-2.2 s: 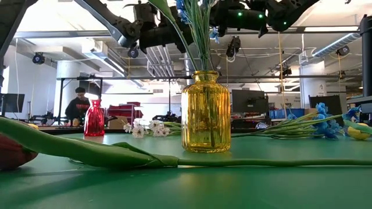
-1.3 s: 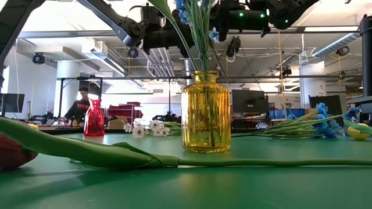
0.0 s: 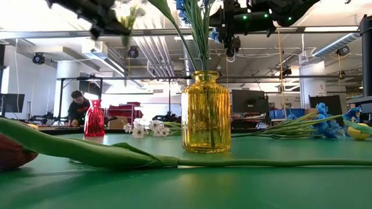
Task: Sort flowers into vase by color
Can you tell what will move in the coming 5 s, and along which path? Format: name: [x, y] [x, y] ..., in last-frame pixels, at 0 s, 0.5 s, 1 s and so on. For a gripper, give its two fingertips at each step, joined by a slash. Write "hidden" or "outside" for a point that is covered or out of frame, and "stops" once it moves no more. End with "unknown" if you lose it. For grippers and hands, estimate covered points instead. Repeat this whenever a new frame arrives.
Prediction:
white flower bunch: [128, 34] [100, 44] [102, 51] [103, 57] [106, 71] [109, 72] stops
robot's left gripper: [128, 34]/[128, 34] [100, 39]/[100, 39] [101, 51]/[101, 51] [100, 56]/[101, 55] [93, 58]/[99, 55] [85, 45]/[92, 41] [92, 39]/[96, 30] [76, 53]/[81, 42] [39, 86]/[49, 77] [10, 110]/[22, 109] outside/[4, 135]
robot's right gripper: [199, 26]/[201, 34] [199, 26]/[201, 34] [199, 26]/[201, 34] [199, 26]/[201, 34] [199, 29]/[201, 37] [203, 39]/[205, 48] [224, 60]/[226, 71] [228, 62]/[229, 73] stops

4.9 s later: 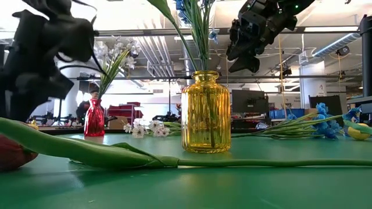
yellow tulip: [19, 129] [19, 129] [35, 123] [65, 90] [95, 42] [110, 19] [104, 32] [99, 42] [99, 44] [102, 50] [105, 56]
robot's left gripper: outside/[9, 130] outside [26, 134]/[26, 134] [95, 77]/[95, 77] [113, 3]/[113, 3] [117, 1]/[117, 1] [104, 12]/[104, 12] [103, 21]/[103, 21] [103, 23]/[103, 23] [106, 26]/[106, 26] [109, 33]/[110, 33]
robot's right gripper: [228, 62]/[229, 72] [228, 59]/[228, 70] [228, 59]/[228, 70] [228, 59]/[228, 70] [226, 57]/[225, 68] stops

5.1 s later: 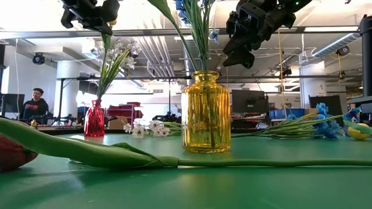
yellow tulip: [106, 57] [106, 60] [104, 63] [103, 66] [101, 68] [100, 71] [100, 72] stops
robot's left gripper: [110, 33]/[110, 33] [110, 35]/[110, 35] [108, 38]/[109, 38] [104, 39]/[112, 38] [104, 40]/[115, 38] [101, 45]/[112, 42] [94, 52]/[105, 49] [94, 43]/[103, 37] [97, 30]/[101, 20] [99, 47]/[100, 41] [102, 54]/[102, 51]
robot's right gripper: [223, 56]/[223, 67] [223, 56]/[223, 67] [223, 55]/[223, 67] [223, 55]/[223, 67] [223, 55]/[223, 67] [223, 55]/[223, 67] [223, 55]/[223, 67] [224, 56]/[224, 67] [246, 83]/[249, 92] [269, 95]/[265, 100] [269, 111]/[267, 113]

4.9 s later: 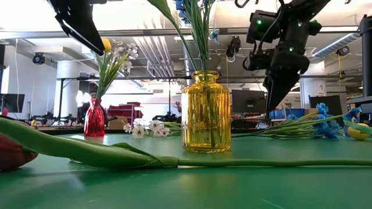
blue flower bunch: [299, 125] [299, 125] [299, 125] [299, 125] [299, 125] [300, 126] [302, 126] [293, 123] [258, 95] [241, 71] [244, 60]
robot's left gripper: [101, 54]/[102, 50] [103, 56]/[103, 53] [105, 56]/[105, 55] [108, 54]/[108, 53] [109, 54]/[109, 52] [111, 51]/[112, 52] [112, 51]/[112, 51] [117, 46]/[118, 48] [121, 36]/[120, 40] [123, 16]/[124, 18] [135, 8]/[133, 8]
robot's right gripper: [271, 111]/[268, 113] [268, 117]/[266, 118] [237, 97]/[240, 96] [216, 55]/[221, 58] [250, 72]/[248, 80] [269, 114]/[266, 116] [275, 145]/[271, 143] [264, 135]/[264, 135] [228, 96]/[228, 96] [210, 68]/[210, 68] [231, 59]/[231, 59]

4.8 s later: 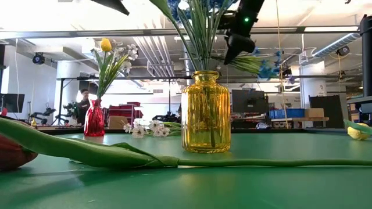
blue flower bunch: [244, 63] [243, 55] [243, 49] [243, 49] [242, 49] [243, 49] [218, 26] [193, 19] [181, 32] [174, 38] [188, 36]
robot's left gripper: [127, 14]/[125, 14] outside [176, 9]/[177, 11] [194, 27]/[194, 31] [195, 30]/[195, 32] [195, 32]/[195, 32] [195, 35]/[195, 35] [182, 19]/[182, 19] outside outside outside
robot's right gripper: [225, 66]/[225, 65] [229, 48]/[229, 47] [222, 46]/[222, 46] [222, 47]/[222, 46] [222, 47]/[222, 46] [222, 47]/[222, 47] [223, 46]/[222, 43] [226, 16]/[229, 15] [221, 17]/[224, 19] outside/[189, 1] [170, 6]/[174, 11]

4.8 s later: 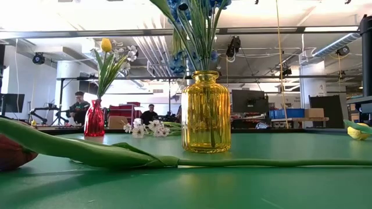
blue flower bunch: [185, 38] [193, 32] [198, 20] [196, 6] [196, 2] [199, 1] [201, 1] hidden [151, 1] [145, 1] hidden
robot's right gripper: [173, 3]/[177, 10] [173, 9]/[173, 9] outside outside outside outside outside outside outside outside outside

